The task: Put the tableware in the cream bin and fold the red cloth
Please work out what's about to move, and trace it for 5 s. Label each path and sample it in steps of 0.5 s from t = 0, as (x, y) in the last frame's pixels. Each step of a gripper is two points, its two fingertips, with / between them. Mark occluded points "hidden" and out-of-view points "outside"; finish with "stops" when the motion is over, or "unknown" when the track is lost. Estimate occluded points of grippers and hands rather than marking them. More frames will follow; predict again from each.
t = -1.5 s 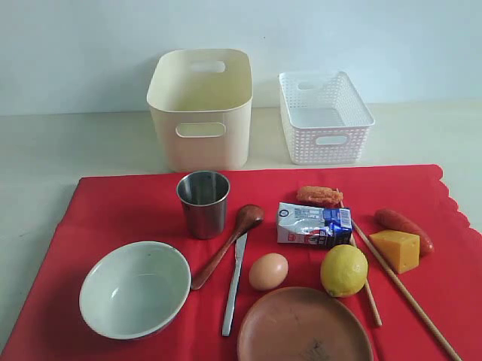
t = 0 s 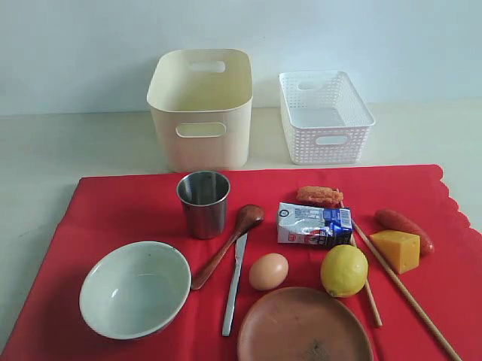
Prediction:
yellow cheese wedge: (397, 250) (397, 250) (397, 250) (397, 250) (397, 250) (397, 250) (397, 251) (397, 245) (382, 183) (363, 147) (346, 136)
robot's right gripper: outside outside outside (421, 222)/(437, 218) (401, 228)/(435, 221) (391, 248)/(424, 235) (384, 260)/(416, 248) (391, 256)/(416, 248) (384, 203)/(410, 196) (337, 106)/(361, 102) (314, 100)/(333, 97)

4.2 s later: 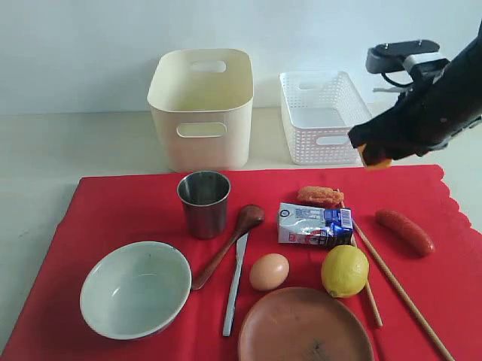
yellow cheese wedge: (374, 153) (356, 142) (339, 131) (326, 123) (328, 128) stops
red sausage: (406, 230) (406, 230) (406, 230) (406, 230) (406, 230) (406, 230) (406, 230) (406, 230) (408, 231) (402, 192) (384, 131)
robot's right gripper: (365, 161)/(391, 156) (320, 88)/(342, 84) (320, 124)/(338, 120) (318, 125)/(338, 121) (336, 87)/(362, 82) (371, 105)/(392, 100) (391, 197)/(410, 190) (390, 219)/(412, 209) (393, 241)/(413, 231) (397, 204)/(416, 195) (360, 135)/(381, 133)

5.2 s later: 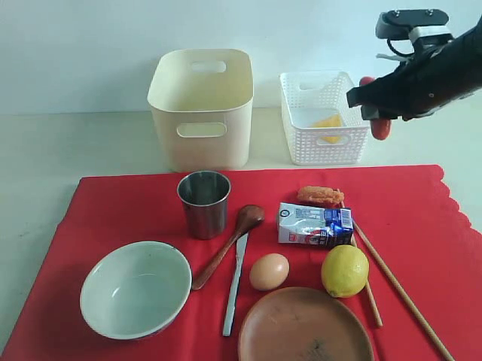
red sausage: (375, 108) (356, 86) hidden hidden hidden hidden hidden hidden hidden hidden hidden
robot's right gripper: (361, 113)/(383, 111) (343, 82)/(363, 82) (322, 106)/(339, 106) (314, 115)/(342, 114) (316, 90)/(347, 88) (330, 115)/(360, 111) (319, 149)/(344, 137) (287, 198)/(305, 170) (296, 216)/(313, 180) (300, 233)/(309, 197) (302, 245)/(310, 211)

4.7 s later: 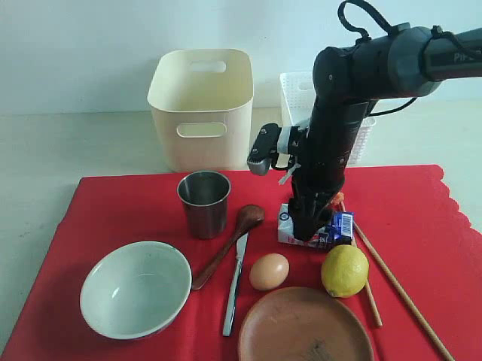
blue and white milk carton: (316, 226) (316, 227) (317, 228) (319, 187) (323, 118) (333, 56) (330, 83) (328, 108) (324, 122) (317, 126) (317, 126)
robot's right gripper: (300, 237)/(309, 202) (300, 249)/(308, 215) (305, 254)/(314, 228) (307, 245)/(317, 219) (280, 148)/(303, 126) (306, 59)/(338, 52) (312, 81)/(341, 78) (307, 108)/(334, 105) (306, 110)/(336, 106) (323, 92)/(356, 81) (302, 122)/(326, 108)

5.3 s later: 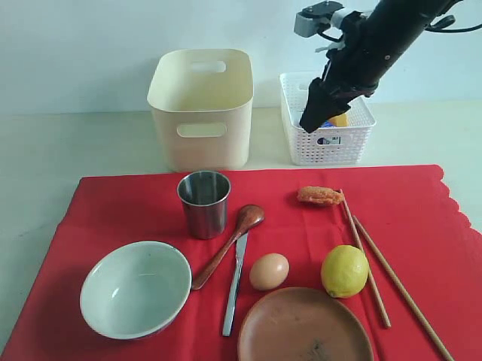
orange fried chicken piece: (320, 196) (320, 196) (320, 196) (325, 193) (313, 107) (324, 95) (342, 108) (342, 120) (342, 126) (343, 132) (343, 132)
robot's right gripper: (304, 127)/(325, 112) (312, 175)/(328, 158) (310, 208)/(320, 186) (316, 206)/(323, 191) (287, 111)/(300, 97) (333, 80)/(352, 74) (328, 104)/(347, 99) (329, 108)/(350, 101) (338, 97)/(360, 90) (342, 97)/(366, 89) (312, 121)/(335, 112)

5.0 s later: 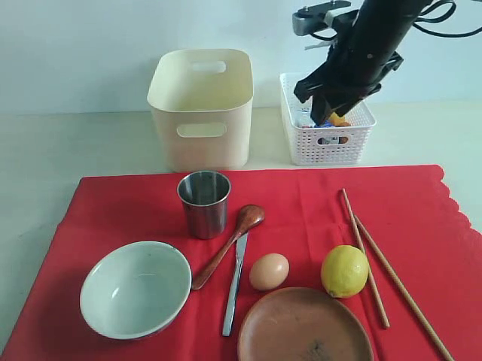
yellow lemon: (345, 272) (345, 272) (345, 272) (345, 272) (345, 272) (344, 272) (349, 266) (335, 219) (315, 130) (325, 83) (331, 74)
robot's right gripper: (312, 121)/(335, 112) (270, 153)/(291, 140) (302, 191)/(326, 176) (370, 248)/(396, 228) (329, 248)/(388, 226) (318, 271)/(378, 253) (324, 279)/(365, 266) (322, 246)/(362, 231) (284, 118)/(322, 111) (306, 81)/(342, 79) (308, 83)/(339, 73)

